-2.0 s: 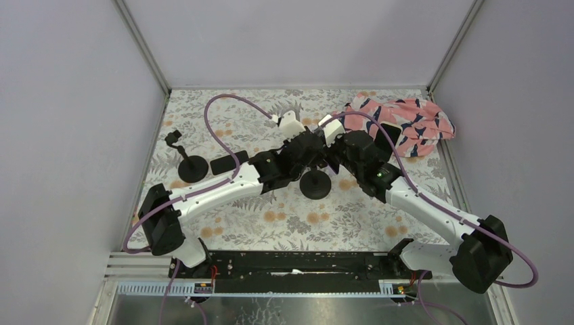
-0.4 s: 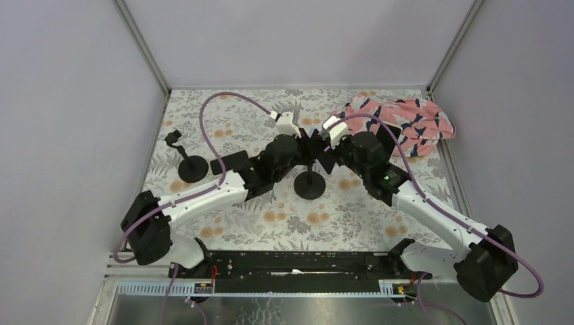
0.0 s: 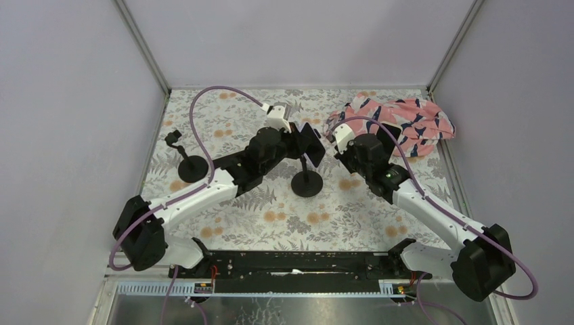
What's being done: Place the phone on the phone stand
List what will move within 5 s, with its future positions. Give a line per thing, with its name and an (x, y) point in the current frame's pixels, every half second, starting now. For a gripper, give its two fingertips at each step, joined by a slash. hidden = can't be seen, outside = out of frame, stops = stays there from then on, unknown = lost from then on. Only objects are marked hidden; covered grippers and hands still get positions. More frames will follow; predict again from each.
phone in lavender case: (311, 145) (302, 168) (294, 175) (279, 169) (272, 164) (275, 155) (276, 143) (257, 143) (255, 150) (259, 154) (269, 157)
black round-base phone stand: (307, 173) (293, 171) (290, 171) (290, 171) (290, 171) (290, 171) (290, 171) (290, 171) (290, 171) (290, 171) (304, 180)
robot's left gripper: (307, 138)/(308, 138) (299, 167)/(301, 167) (300, 173)/(301, 174) (284, 171)/(285, 173) (268, 161)/(269, 163) (271, 142)/(271, 144) (278, 141)/(278, 143) (252, 137)/(253, 139) (255, 145)/(256, 147) (257, 148)/(257, 149) (267, 151)/(267, 153)
robot's right gripper: (344, 153)/(344, 153) (346, 160)/(350, 157) (331, 180)/(344, 163) (324, 193)/(327, 170) (316, 176)/(320, 155) (314, 175)/(317, 156) (313, 174)/(317, 155) (297, 158)/(301, 140) (292, 164)/(296, 151) (292, 159)/(294, 154) (310, 171)/(311, 166)

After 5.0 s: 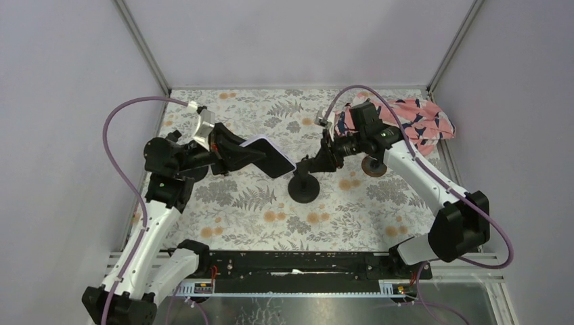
phone in lavender case: (268, 156) (297, 171) (304, 163) (314, 161) (318, 163) (319, 165) (319, 165) (318, 166) (307, 169) (297, 173) (281, 168)
robot's left gripper: (266, 151)/(266, 153) (297, 163)/(296, 165) (302, 155)/(302, 156) (316, 151)/(317, 152) (317, 148)/(319, 155) (315, 151)/(316, 158) (316, 154)/(316, 158) (317, 155)/(317, 156) (311, 164)/(311, 165) (291, 166)/(291, 168) (276, 163)/(276, 164)
robot's right gripper: (310, 170)/(311, 165) (319, 183)/(321, 165) (330, 187)/(329, 163) (326, 180)/(324, 169) (324, 175)/(324, 173) (325, 178)/(325, 176) (325, 178)/(324, 176) (325, 179)/(325, 177) (330, 184)/(329, 163) (339, 183)/(344, 164) (329, 185)/(336, 161)

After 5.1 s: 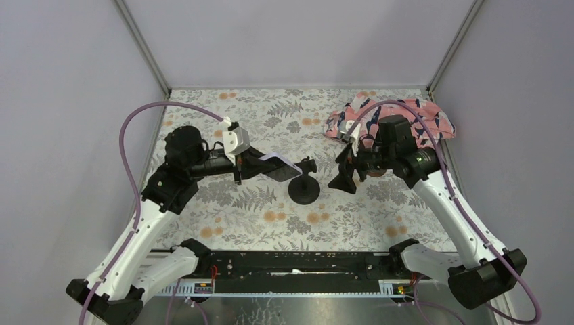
phone in lavender case: (279, 167) (278, 161) (279, 160) (283, 163) (297, 172) (311, 172) (315, 172) (314, 173) (312, 173) stops
robot's left gripper: (276, 162)/(276, 164) (276, 155)/(276, 157) (276, 152)/(276, 154) (279, 156)/(279, 158) (293, 165)/(293, 166) (307, 162)/(306, 164) (312, 163)/(311, 164) (311, 162)/(310, 163) (310, 162)/(310, 163) (309, 163)/(308, 164) (305, 162)/(305, 163)
robot's right gripper: (328, 184)/(335, 161) (318, 177)/(326, 155) (309, 171)/(317, 157) (312, 165)/(316, 158) stops

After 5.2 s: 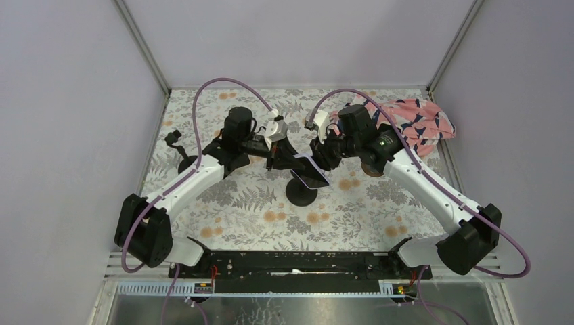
phone in lavender case: (309, 171) (307, 168) (307, 166) (308, 166) (309, 165) (311, 163) (309, 160) stops
robot's left gripper: (305, 162)/(305, 163) (300, 159)/(300, 160) (300, 158)/(299, 159) (299, 158)/(299, 159) (300, 156)/(300, 157) (303, 154)/(303, 155) (301, 152)/(302, 153) stops
robot's right gripper: (310, 163)/(313, 158) (310, 160)/(313, 155) (311, 158)/(314, 153) (312, 155)/(315, 150) (313, 154)/(316, 149) (317, 151)/(320, 148) (317, 148)/(320, 145) (318, 144)/(320, 142) stops

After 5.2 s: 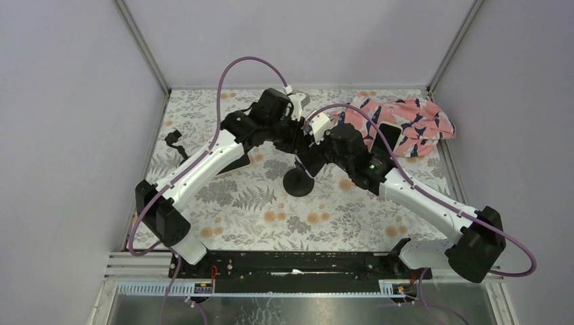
robot's right gripper: (318, 142)/(320, 140) (318, 143)/(320, 141) (318, 144)/(320, 143) (319, 145)/(321, 143) (320, 146)/(322, 145) (317, 144)/(319, 143) (316, 146)/(318, 145) (319, 148)/(321, 147) (321, 149)/(322, 147) (323, 149)/(324, 147) (328, 151)/(334, 145)

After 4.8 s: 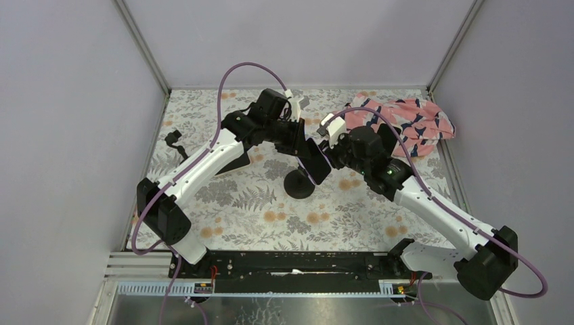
phone in lavender case: (314, 162) (308, 151) (308, 151) (310, 154) (311, 155) (312, 154) (312, 154) (312, 154) (312, 154) (315, 153) (323, 146)
robot's left gripper: (305, 154)/(306, 154) (298, 146)/(299, 146) (298, 144)/(299, 144) (292, 147)/(303, 147) (290, 150)/(305, 151) (295, 153)/(311, 156) (275, 157)/(290, 173) (280, 170)/(294, 186) (296, 165)/(305, 175) (309, 167)/(309, 168) (315, 164)/(316, 166)
robot's right gripper: (323, 150)/(329, 144) (335, 145)/(343, 138) (330, 153)/(342, 141) (330, 158)/(342, 144) (330, 159)/(343, 145) (329, 166)/(343, 148) (337, 181)/(347, 159) (345, 199)/(352, 177) (347, 197)/(355, 175) stops

